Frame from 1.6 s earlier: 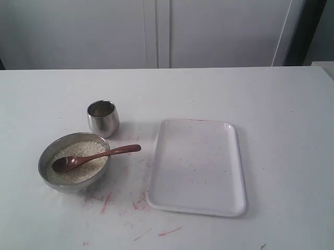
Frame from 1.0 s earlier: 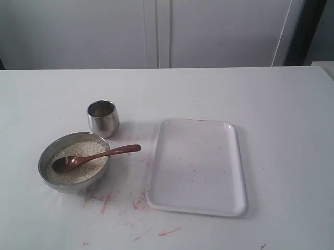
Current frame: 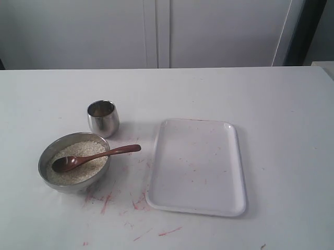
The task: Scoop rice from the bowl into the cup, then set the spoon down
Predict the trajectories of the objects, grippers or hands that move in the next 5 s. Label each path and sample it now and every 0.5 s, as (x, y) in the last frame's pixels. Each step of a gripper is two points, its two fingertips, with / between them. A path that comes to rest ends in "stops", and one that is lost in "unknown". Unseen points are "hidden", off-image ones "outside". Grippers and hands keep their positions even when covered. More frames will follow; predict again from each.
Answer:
robot's right gripper: outside outside outside outside outside outside outside outside outside (120, 51)/(120, 51) (100, 122)/(100, 122)

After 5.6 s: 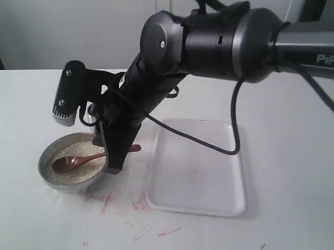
brown wooden spoon: (94, 158) (94, 158) (94, 158) (94, 158) (94, 158) (94, 158) (94, 158) (94, 155) (100, 146) (104, 139) hidden
robot's right gripper: (98, 143)/(98, 143) (111, 160)/(112, 145) (120, 157)/(119, 136) (112, 172)/(108, 146) (115, 165)/(111, 140) (115, 167)/(113, 141) (123, 166)/(123, 142) (119, 159)/(120, 150) (119, 146)/(120, 137) (130, 123)/(126, 114) (133, 130)/(129, 121)

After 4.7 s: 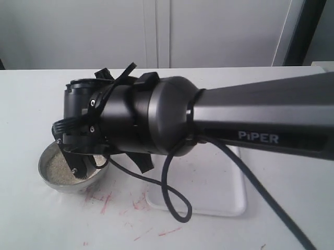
brown wooden spoon: hidden hidden hidden hidden hidden (97, 144) (104, 131) (115, 108) (121, 98) (123, 96) (125, 95)
robot's right gripper: (135, 125)/(130, 116) (133, 135)/(129, 127) (127, 146)/(124, 137) (120, 153)/(117, 144) (123, 148)/(121, 139) (131, 141)/(131, 132) (122, 139)/(122, 129) (135, 115)/(137, 106) (139, 107)/(142, 99) (143, 105)/(145, 97) (146, 98)/(147, 90)

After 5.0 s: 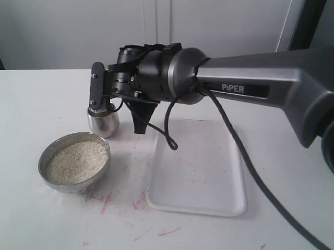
brown wooden spoon: (125, 95) hidden hidden hidden hidden hidden hidden (178, 33) (188, 92) (192, 131) (190, 146)
robot's right gripper: (146, 98)/(147, 90) (148, 88)/(146, 80) (143, 79)/(140, 71) (144, 68)/(139, 61) (144, 65)/(139, 58) (147, 67)/(146, 59) (150, 76)/(156, 70) (183, 55)/(195, 52) (190, 110)/(201, 108) (191, 148)/(201, 148) (189, 165)/(200, 165)

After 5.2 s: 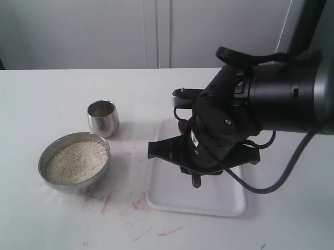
brown wooden spoon: (190, 153) (190, 167) (192, 166) (193, 164) (192, 163) (193, 165) stops
robot's right gripper: (188, 169)/(198, 170) (188, 185)/(198, 185) (193, 182)/(202, 182) (192, 181)/(201, 181) (191, 179)/(200, 179) (193, 184)/(202, 183) (191, 184)/(204, 183) (192, 173)/(201, 172) (186, 119)/(187, 119) (189, 62)/(190, 62) (202, 53)/(202, 53)

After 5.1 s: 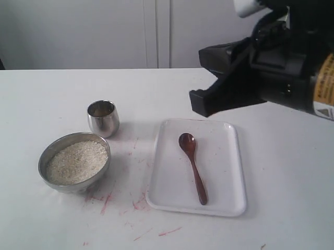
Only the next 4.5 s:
robot's right gripper: (203, 54)/(203, 54) (262, 42)/(262, 42) outside outside (330, 174)/(330, 174) (307, 196)/(307, 196) (302, 203)/(302, 203) (297, 212)/(297, 212) (297, 213)/(297, 213) (313, 209)/(313, 209)

